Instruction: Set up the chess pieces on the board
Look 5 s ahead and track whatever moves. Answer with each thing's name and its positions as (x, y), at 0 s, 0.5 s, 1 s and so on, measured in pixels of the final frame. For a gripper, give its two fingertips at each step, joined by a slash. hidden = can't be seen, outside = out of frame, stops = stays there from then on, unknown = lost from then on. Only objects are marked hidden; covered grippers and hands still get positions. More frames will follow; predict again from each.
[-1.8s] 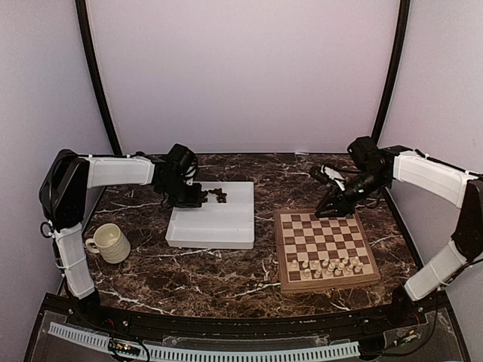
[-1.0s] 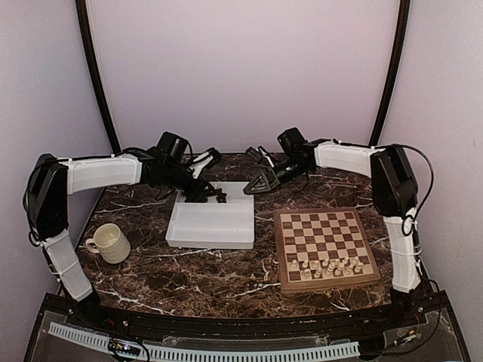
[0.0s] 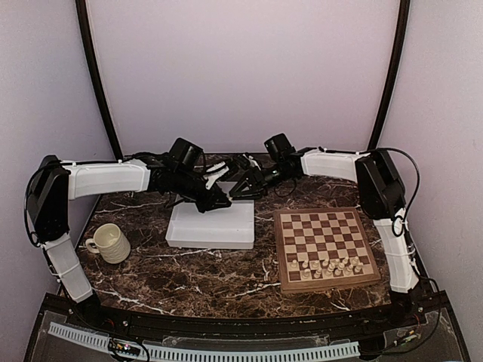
white chess pawn: (230, 198) hidden (234, 199) (305, 183) (362, 225) (366, 245) (366, 256) (363, 259) stops
robot's left gripper: (228, 201)/(230, 204) (229, 200)/(231, 203) (222, 192)/(232, 207) (200, 178)/(222, 190) (207, 182)/(220, 185) stops
robot's right gripper: (231, 195)/(233, 199) (231, 197)/(232, 199) (236, 197)/(236, 198) (311, 180)/(313, 179) (363, 227)/(365, 225) (369, 249)/(370, 246) (368, 256)/(368, 253) (364, 257)/(365, 254) stops

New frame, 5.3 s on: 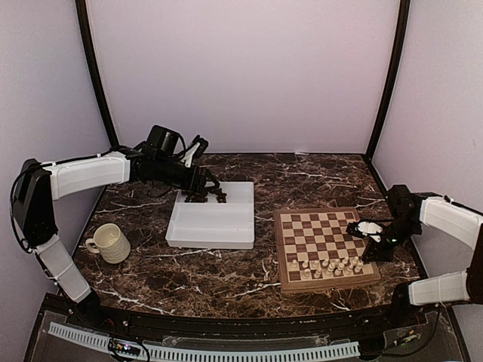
robot's right gripper: (364, 260)/(365, 256) (364, 259)/(365, 256) (364, 259)/(365, 257) (364, 259)/(365, 257) (365, 259)/(366, 257) (366, 259)/(367, 256) (368, 260)/(369, 257) (368, 259)/(369, 257) (367, 258)/(368, 256) (366, 259)/(368, 254) (367, 248)/(370, 240)

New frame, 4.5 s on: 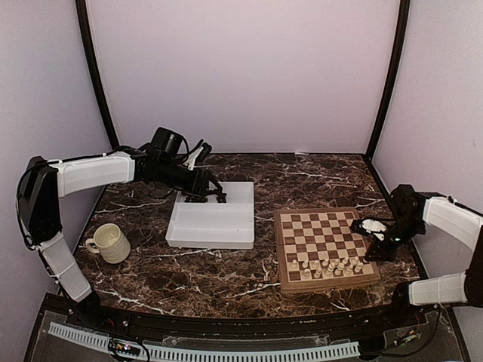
robot's left gripper: (208, 189)/(221, 190) (206, 188)/(219, 189) (191, 191)/(208, 193) (200, 199)/(216, 200) (197, 209)/(212, 208) (182, 219)/(201, 217) (192, 226)/(211, 220) (220, 222)/(237, 213) (252, 222)/(263, 216) (234, 237)/(242, 235) (216, 222)/(230, 222)
robot's right gripper: (366, 259)/(368, 254) (367, 252)/(370, 244) (364, 214)/(368, 207) (337, 204)/(340, 197) (299, 193)/(303, 188) (293, 192)/(297, 187) (292, 196)/(297, 191) (292, 197)/(297, 193) (294, 202)/(299, 198) (295, 206)/(300, 201) (291, 207)/(296, 201)

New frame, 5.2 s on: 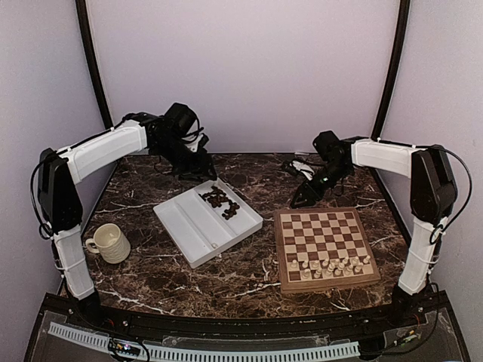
white chess rook: (214, 246) (214, 246) (214, 246) (213, 247) hidden hidden hidden (205, 219) (218, 215) (237, 217) (242, 227)
robot's left gripper: (203, 182)/(217, 180) (205, 214)/(216, 214) (210, 232)/(220, 233) (195, 249)/(204, 251) (193, 251)/(203, 253) (196, 250)/(202, 251) (198, 247)/(202, 247) (201, 233)/(206, 233) (214, 215)/(217, 216) (236, 220)/(237, 222) (245, 228)/(244, 229)
robot's right gripper: (292, 206)/(296, 200) (292, 203)/(296, 196) (293, 204)/(297, 197) (293, 204)/(298, 197) (294, 206)/(298, 199) (295, 206)/(299, 199) (294, 211)/(298, 204) (295, 209)/(298, 202) (273, 206)/(273, 195) (265, 230)/(258, 216) (253, 236)/(244, 219)

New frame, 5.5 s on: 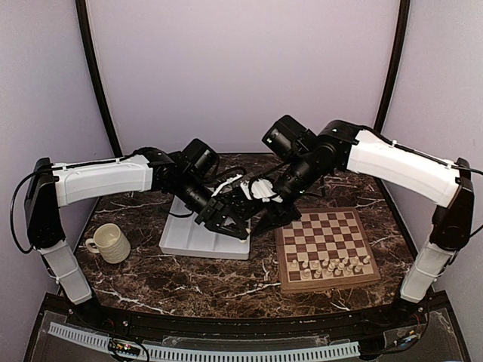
white chess rook: (245, 235) (247, 237) (248, 240) (257, 282) (268, 307) (279, 308) hidden hidden hidden hidden hidden
robot's left gripper: (247, 236)/(246, 237) (248, 235)/(247, 236) (252, 236)/(251, 237) (245, 218)/(245, 222) (225, 219)/(230, 224) (208, 251)/(214, 260) (206, 235)/(214, 244) (206, 233)/(214, 242) (207, 234)/(216, 242) (210, 238)/(219, 246) (213, 239)/(222, 247)
robot's right gripper: (253, 236)/(244, 220) (254, 240)/(246, 227) (254, 237)/(251, 232) (254, 234)/(253, 232) (266, 249)/(264, 244) (288, 298)/(281, 289) (304, 316)/(296, 307) (296, 315)/(290, 305) (299, 309)/(295, 298) (305, 309)/(301, 296) (304, 303)/(302, 296)

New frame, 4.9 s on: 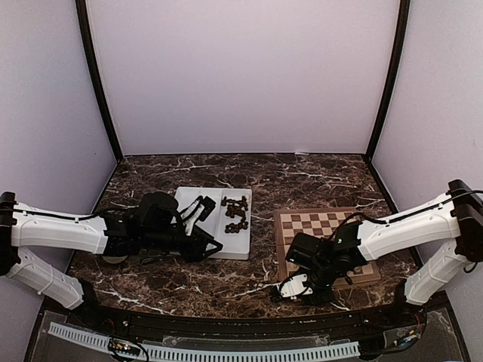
white chess rook: hidden (288, 283) (274, 253) (276, 253) (283, 246) hidden hidden hidden hidden hidden (294, 275)
robot's left gripper: (213, 239)/(222, 247) (232, 243)/(238, 250) (259, 246)/(263, 253) (272, 251)/(273, 253) (283, 242)/(285, 244) (301, 268)/(302, 272) (290, 271)/(291, 276) (291, 272)/(292, 276) (293, 271)/(294, 276) (294, 268)/(296, 278) (274, 230)/(280, 246)
robot's right gripper: (304, 303)/(302, 296) (290, 286)/(289, 280) (277, 258)/(276, 253) (275, 257)/(274, 252) (301, 237)/(300, 225) (342, 205)/(348, 198) (341, 201)/(348, 193) (341, 202)/(348, 194) stops

